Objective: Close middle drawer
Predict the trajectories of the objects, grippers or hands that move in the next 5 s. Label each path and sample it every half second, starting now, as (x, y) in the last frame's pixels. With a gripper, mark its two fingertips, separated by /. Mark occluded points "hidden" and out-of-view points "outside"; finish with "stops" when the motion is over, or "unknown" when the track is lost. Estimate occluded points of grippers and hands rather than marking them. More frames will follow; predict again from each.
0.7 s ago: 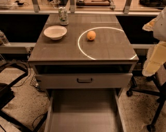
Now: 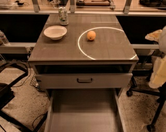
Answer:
robot gripper: (146, 38)/(153, 86) outside outside outside outside outside (159, 129)/(165, 131) outside outside outside outside

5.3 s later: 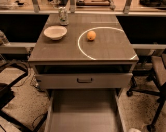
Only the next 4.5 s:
gray drawer with black handle: (85, 113) (85, 111) (85, 109) (85, 105) (85, 101) (85, 100) (85, 97) (84, 95) (84, 92) (84, 90)
robot gripper: outside outside outside (101, 128)/(105, 131) (96, 121)/(100, 126) (96, 117)/(100, 123) (96, 112)/(99, 117) (96, 108)/(100, 113) (96, 104)/(100, 110) (97, 101)/(100, 106)

